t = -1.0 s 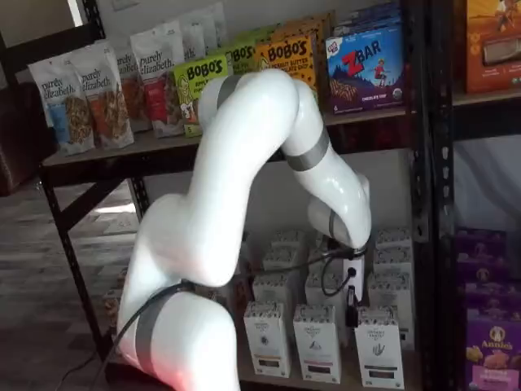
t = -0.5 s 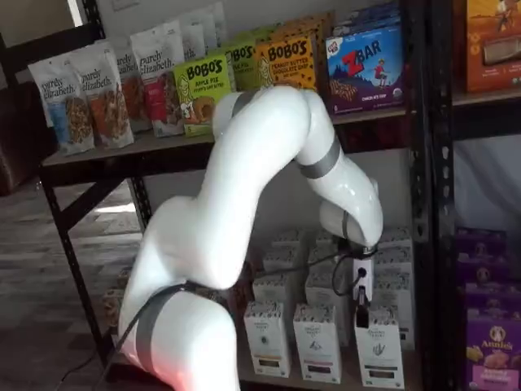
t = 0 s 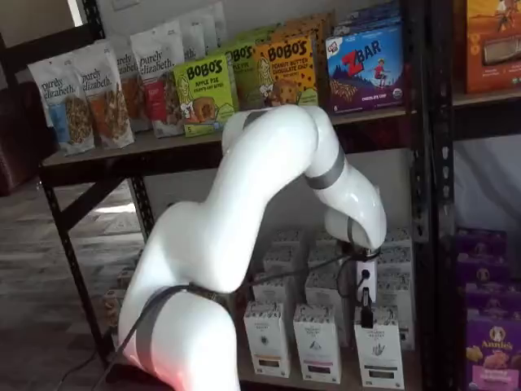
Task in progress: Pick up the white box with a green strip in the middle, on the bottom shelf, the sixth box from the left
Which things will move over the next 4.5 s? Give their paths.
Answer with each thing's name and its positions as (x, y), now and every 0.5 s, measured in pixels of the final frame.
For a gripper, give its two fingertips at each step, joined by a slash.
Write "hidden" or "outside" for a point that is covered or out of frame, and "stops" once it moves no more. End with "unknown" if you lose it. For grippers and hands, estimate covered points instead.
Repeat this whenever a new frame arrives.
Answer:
white box with green strip: (379, 348) (379, 348) (379, 348) (379, 348) (379, 347) (379, 347) (376, 352) (360, 348) (344, 343) (328, 339)
gripper: (367, 322)/(368, 296) (369, 327)/(369, 302) (369, 336)/(369, 310) (369, 339)/(369, 315) (369, 338)/(369, 317) (370, 335)/(370, 319) (367, 338)/(368, 322) (357, 346)/(357, 328) (344, 338)/(346, 320) (318, 327)/(321, 308)

